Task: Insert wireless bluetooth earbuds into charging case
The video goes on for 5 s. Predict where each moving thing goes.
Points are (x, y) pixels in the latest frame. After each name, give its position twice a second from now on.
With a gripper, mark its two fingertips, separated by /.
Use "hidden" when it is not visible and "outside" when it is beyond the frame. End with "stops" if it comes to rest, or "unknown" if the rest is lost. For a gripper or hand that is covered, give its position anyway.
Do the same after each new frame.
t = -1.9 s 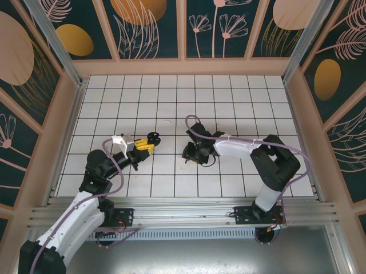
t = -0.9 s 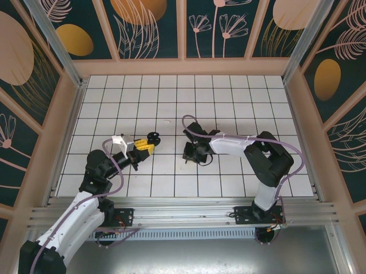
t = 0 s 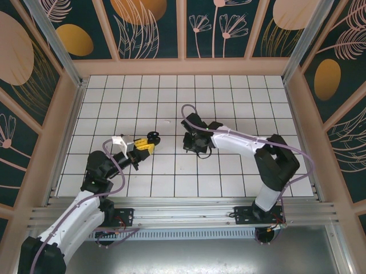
black round charging case: (153, 138) (158, 135) (169, 125) (172, 121) (173, 120) (172, 120) (173, 120) (172, 119) (172, 118) (175, 118) (177, 119)
black earbud: (187, 150) (187, 134) hidden hidden hidden hidden hidden hidden hidden (178, 120) hidden
robot's left gripper: (150, 141)/(152, 143) (155, 138)/(156, 140) (166, 127)/(167, 129) (169, 124)/(170, 125) (170, 123)/(171, 124) (169, 123)/(171, 124) (170, 122)/(171, 124) (170, 122)/(171, 124) (170, 122)/(171, 123) (173, 119)/(173, 120) (174, 122)/(175, 123)
robot's right gripper: (187, 146)/(190, 147) (188, 125)/(191, 125) (185, 117)/(188, 117) (182, 112)/(185, 112) (177, 113)/(180, 112) (176, 114)/(179, 114) (175, 115)/(178, 115) (173, 117)/(178, 116) (173, 117)/(181, 115) (177, 104)/(186, 102) (179, 105)/(185, 104)

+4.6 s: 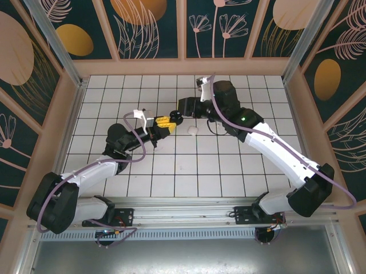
black round charging case: (176, 118) (177, 119) (177, 119) (178, 119) (178, 118) (179, 118) (178, 118) (177, 120) (166, 128) (148, 134) (146, 131)
robot's left gripper: (173, 120)/(174, 122) (174, 122)/(175, 123) (175, 121)/(176, 122) (175, 120)/(175, 121) (175, 120)/(176, 121) (177, 118)/(177, 119) (176, 119)/(176, 120) (155, 108)/(168, 118) (116, 116)/(139, 116) (118, 127)/(140, 126) (120, 129)/(142, 128)
robot's right gripper: (178, 103)/(187, 101) (177, 106)/(183, 106) (173, 112)/(177, 112) (182, 110)/(185, 106) (187, 118)/(192, 114) (181, 118)/(184, 115) (180, 116)/(181, 115) (183, 114)/(184, 113) (164, 125)/(166, 125) (145, 126)/(147, 126) (141, 122)/(148, 122)

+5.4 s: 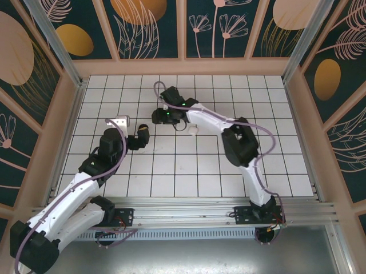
white charging case: (193, 131) (193, 131) (193, 131) (192, 129) (190, 123) (184, 118) (182, 117) (182, 116) (181, 114) stops
robot's left gripper: (123, 129)/(144, 128) (142, 127)/(160, 129) (147, 131)/(163, 134) (148, 130)/(165, 134) (154, 136)/(167, 140) (168, 127)/(176, 131) (175, 118)/(180, 121) (182, 115)/(184, 116) (182, 114)/(183, 115) (179, 112)/(179, 114) (177, 113)/(177, 114)
robot's right gripper: (155, 119)/(164, 118) (191, 124)/(202, 127) (187, 128)/(199, 130) (188, 129)/(197, 130) (189, 127)/(197, 129) (180, 111)/(188, 115) (179, 110)/(186, 113) (179, 110)/(187, 114) (183, 104)/(194, 108) (189, 103)/(195, 100) (183, 111)/(186, 108)

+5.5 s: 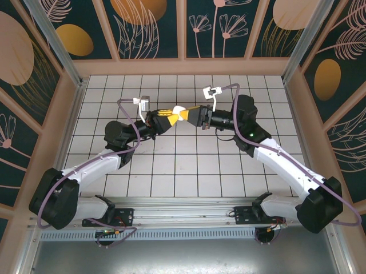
white charging case: (179, 113) (179, 116) (178, 120) (177, 121) (177, 121) (174, 122) (169, 124) (164, 127) (160, 132) stops
robot's left gripper: (178, 113)/(177, 114) (176, 111)/(178, 118) (176, 118)/(178, 125) (178, 121)/(179, 126) (177, 123)/(177, 124) (173, 125)/(174, 127) (168, 128)/(169, 130) (163, 130)/(164, 131) (159, 135)/(160, 136) stops
robot's right gripper: (181, 112)/(182, 111) (182, 115)/(183, 114) (180, 119)/(181, 117) (180, 121)/(180, 119) (180, 121)/(180, 119) (175, 114)/(179, 110) (176, 114)/(181, 110) (178, 102)/(184, 101) (165, 113)/(170, 113) (160, 110)/(163, 109) (161, 118)/(164, 117)

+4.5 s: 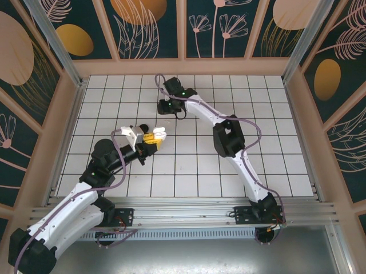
robot's right gripper: (160, 110)/(163, 109) (161, 118)/(164, 117) (161, 121)/(164, 120) (163, 137)/(165, 136) (166, 121)/(171, 121) (164, 141)/(172, 145) (168, 138)/(174, 140) (167, 135)/(171, 137) (168, 133)/(170, 134) stops

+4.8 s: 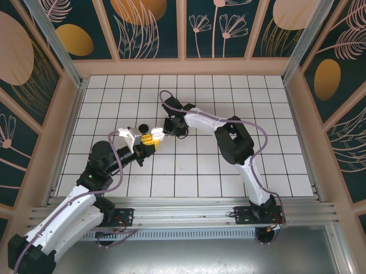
white charging case: (158, 134) (158, 135) (159, 136) (162, 137) (167, 135) (172, 133) (173, 132) (174, 130) stops
white earbud: hidden hidden hidden hidden hidden (176, 112) (170, 121) (170, 125) stops
robot's left gripper: (156, 137)/(157, 139) (156, 138)/(157, 140) (157, 138)/(158, 140) (160, 139)/(162, 141) (166, 139)/(167, 141) (171, 135)/(172, 137) (172, 134)/(173, 136) (172, 133)/(173, 135) stops
robot's right gripper: (167, 132)/(172, 132) (167, 132)/(169, 132) (169, 131)/(171, 131) (175, 117)/(175, 116) (180, 102)/(180, 102) (176, 108)/(176, 108) (169, 115)/(169, 115) (172, 120)/(172, 120) (173, 121)/(173, 121) (171, 123)/(171, 123) (168, 129)/(172, 121)

